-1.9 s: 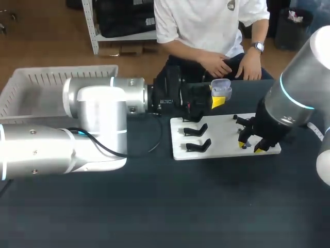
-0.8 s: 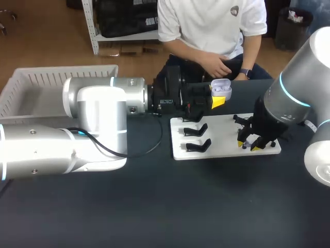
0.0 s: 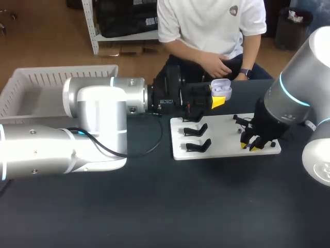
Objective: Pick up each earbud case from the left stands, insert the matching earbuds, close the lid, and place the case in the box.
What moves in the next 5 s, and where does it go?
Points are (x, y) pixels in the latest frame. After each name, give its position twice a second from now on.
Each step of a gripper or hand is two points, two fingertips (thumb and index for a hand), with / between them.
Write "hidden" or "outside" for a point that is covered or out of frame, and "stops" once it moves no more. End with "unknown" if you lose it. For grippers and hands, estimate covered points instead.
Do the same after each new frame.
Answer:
lavender earbud: (247, 144) (247, 144) (245, 130) (243, 116) (238, 105) (235, 99) (229, 87) (222, 78) (220, 78) (222, 84) (222, 88)
hand on the left: (228, 58)/(232, 72) (228, 58)/(232, 72) (228, 58)/(231, 71) (228, 58)/(230, 71) (228, 58)/(230, 71) (227, 58)/(230, 72) (226, 59)/(227, 73) (207, 63)/(209, 74) outside outside outside
robot's right gripper: (245, 147)/(251, 149) (245, 146)/(250, 148) (248, 139)/(253, 140) (244, 124)/(250, 124) (233, 104)/(240, 104) (231, 104)/(237, 104) (226, 89)/(232, 87) (219, 79)/(224, 76) (217, 79)/(222, 77) (219, 85)/(224, 83) (218, 88)/(224, 86)

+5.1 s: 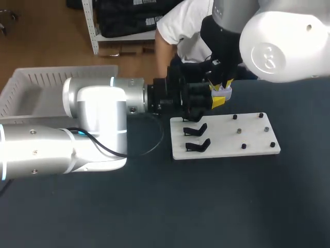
hand on the left: outside outside outside outside outside outside outside (190, 56)/(188, 71) (197, 58)/(192, 73) (201, 58)/(203, 73) outside
hand on the right: outside outside outside outside outside outside outside outside (213, 63)/(214, 71) (220, 67)/(224, 76) (221, 78)/(224, 83)
robot's right gripper: (218, 89)/(224, 87) (219, 90)/(224, 88) (218, 90)/(224, 88) (218, 90)/(223, 87) (217, 89)/(222, 87) (217, 90)/(222, 88) (217, 91)/(222, 88) (212, 92)/(226, 85) (207, 76)/(224, 70) (214, 77)/(230, 73) (219, 82)/(235, 79)

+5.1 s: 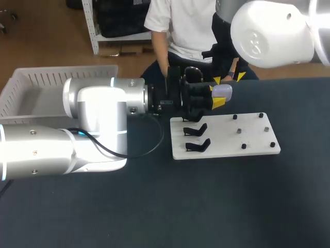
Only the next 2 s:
lavender earbud case: (222, 92) (204, 87) (166, 82) (121, 81) (94, 81)
hand on the left: outside (179, 76)/(176, 83) (181, 78)/(176, 84) (182, 81)/(176, 85) (184, 83)/(176, 86)
robot's left gripper: (222, 93)/(224, 99) (214, 89)/(216, 94) (154, 65)/(156, 71) (105, 71)/(107, 75) (92, 88)/(95, 92)
robot's right gripper: (221, 82)/(237, 79) (229, 74)/(264, 76) (231, 77)/(267, 79) stops

